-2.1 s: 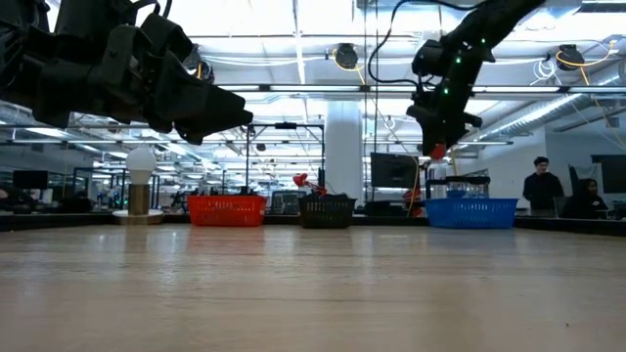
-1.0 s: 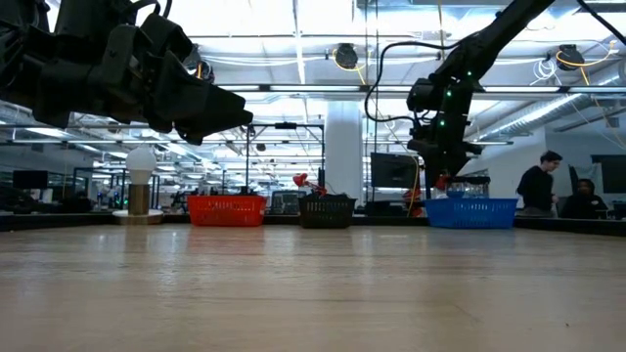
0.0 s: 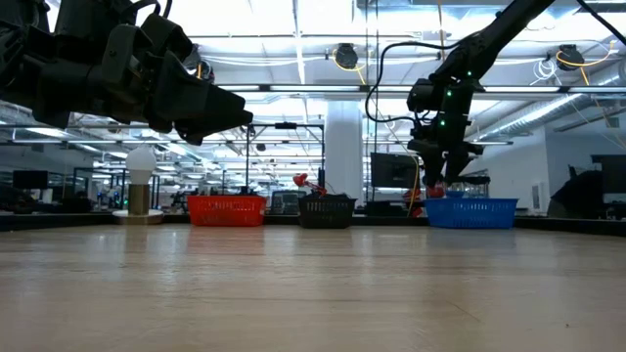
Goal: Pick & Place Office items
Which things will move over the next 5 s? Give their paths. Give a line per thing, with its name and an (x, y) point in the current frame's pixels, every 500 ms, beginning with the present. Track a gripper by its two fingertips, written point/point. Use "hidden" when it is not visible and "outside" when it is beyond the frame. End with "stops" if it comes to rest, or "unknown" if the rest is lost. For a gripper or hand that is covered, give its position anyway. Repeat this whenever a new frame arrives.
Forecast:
purple and white cylindrical container: hidden hidden hidden hidden hidden hidden hidden hidden hidden (339, 204) (286, 223)
robot's left gripper: (252, 115)/(243, 103) (252, 115)/(243, 103) (253, 124)/(245, 111) (276, 126)/(276, 126) (305, 128)/(305, 127) (300, 134)/(299, 133) (299, 136)/(299, 135) (298, 141)/(298, 141) (238, 116)/(237, 115) (214, 124)/(213, 123) (214, 134)/(213, 133)
robot's right gripper: (430, 186)/(445, 185) (431, 180)/(445, 179) (431, 141)/(439, 142) (406, 130)/(406, 130) (445, 126)/(445, 126) outside outside outside outside (337, 209)/(342, 208) (275, 226)/(282, 220)

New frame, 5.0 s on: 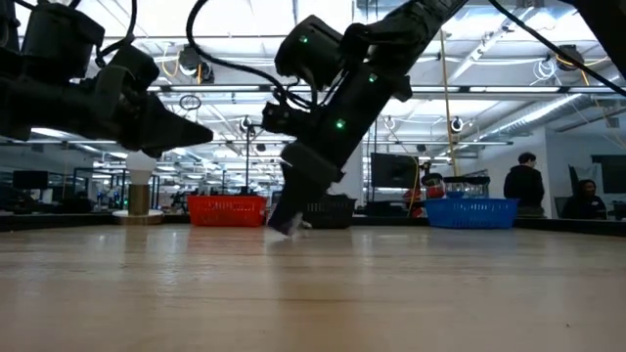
purple and white cylindrical container: (286, 223) (268, 224) (266, 209) (263, 195) (261, 180) (234, 163) hidden hidden hidden hidden hidden
robot's left gripper: (214, 134)/(213, 133) (235, 163)/(235, 163) (267, 184)/(262, 190) (281, 221)/(278, 230) (276, 187)/(277, 190) (228, 159)/(236, 159) (236, 197)/(246, 197) (244, 164)/(250, 163) (221, 111)/(221, 111) (178, 87)/(178, 87) (166, 102)/(166, 102)
robot's right gripper: (275, 226)/(282, 220) (323, 187)/(326, 183) (373, 149)/(373, 150) (379, 141)/(379, 141) (381, 145)/(381, 145) (379, 141)/(379, 141) (377, 137)/(377, 137) (375, 132)/(375, 132) (418, 114)/(418, 114) (472, 99)/(472, 99) (477, 117)/(477, 117)

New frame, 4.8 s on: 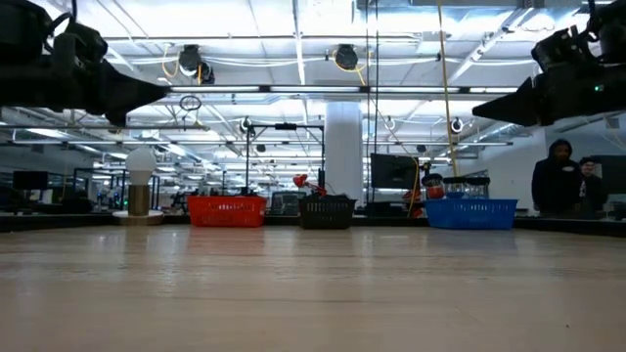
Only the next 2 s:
robot's left gripper: (167, 92)/(167, 92) (167, 105)/(167, 105) stops
robot's right gripper: (477, 106)/(477, 106) (473, 130)/(473, 130) stops

